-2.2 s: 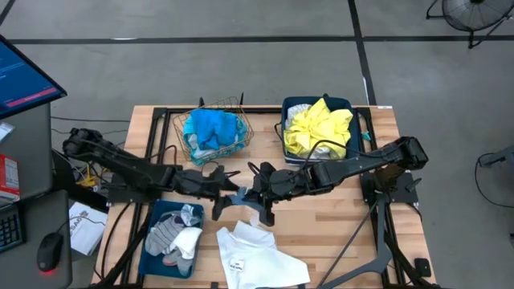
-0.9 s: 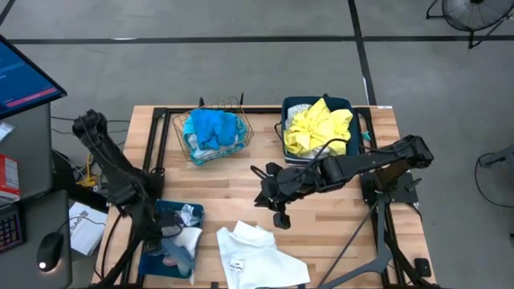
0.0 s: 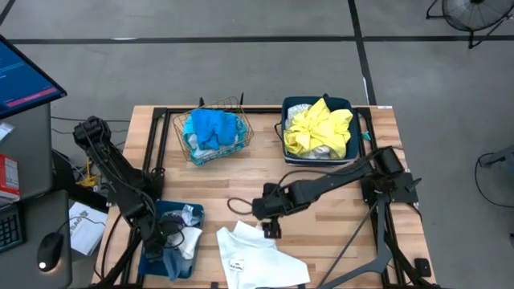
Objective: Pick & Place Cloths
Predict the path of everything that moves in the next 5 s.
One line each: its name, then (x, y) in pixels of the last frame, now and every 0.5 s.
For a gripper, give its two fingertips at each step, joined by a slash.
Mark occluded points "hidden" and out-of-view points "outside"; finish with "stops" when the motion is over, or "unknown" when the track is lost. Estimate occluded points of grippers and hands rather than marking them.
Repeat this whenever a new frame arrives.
white cloth: (256, 259) (256, 259) (256, 258) (241, 214) (226, 173) (217, 145) (213, 129) stops
robot's left gripper: (158, 240)/(159, 252) (162, 237)/(160, 253) (163, 235)/(163, 250) (151, 247)/(150, 258) (181, 221)/(179, 228) (192, 203)/(191, 209) (194, 191)/(194, 197) (192, 149)/(198, 157) (220, 126)/(226, 135) (218, 128)/(218, 128) (215, 129)/(215, 129)
robot's right gripper: (261, 223)/(261, 207) (251, 238)/(254, 221) (254, 241)/(257, 227) (252, 220)/(253, 220) (235, 153)/(235, 152) (218, 105)/(219, 104) (225, 115)/(225, 115) (229, 109)/(234, 97) (258, 95)/(267, 77) (269, 101)/(278, 84) (271, 109)/(279, 91)

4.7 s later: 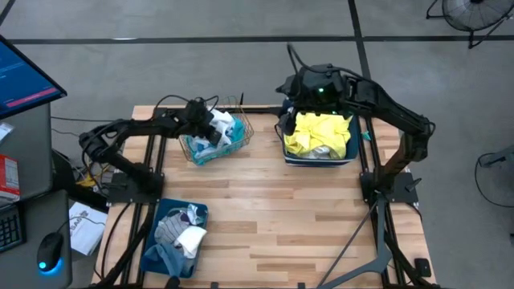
robot's left gripper: (217, 132)/(217, 132) (213, 118)/(213, 118) (203, 107)/(205, 110) (164, 107)/(164, 107) (183, 116)/(183, 116) (199, 136)/(199, 136) (205, 154)/(205, 154) (207, 166)/(207, 166) (207, 169)/(207, 169) (201, 172)/(201, 172) (199, 175)/(199, 175)
robot's right gripper: (268, 107)/(277, 89) (276, 109)/(284, 90) (292, 111)/(297, 91) (354, 98)/(355, 97) (366, 125)/(366, 125) (342, 144)/(342, 144) (327, 156)/(327, 156) (324, 162)/(324, 162) stops

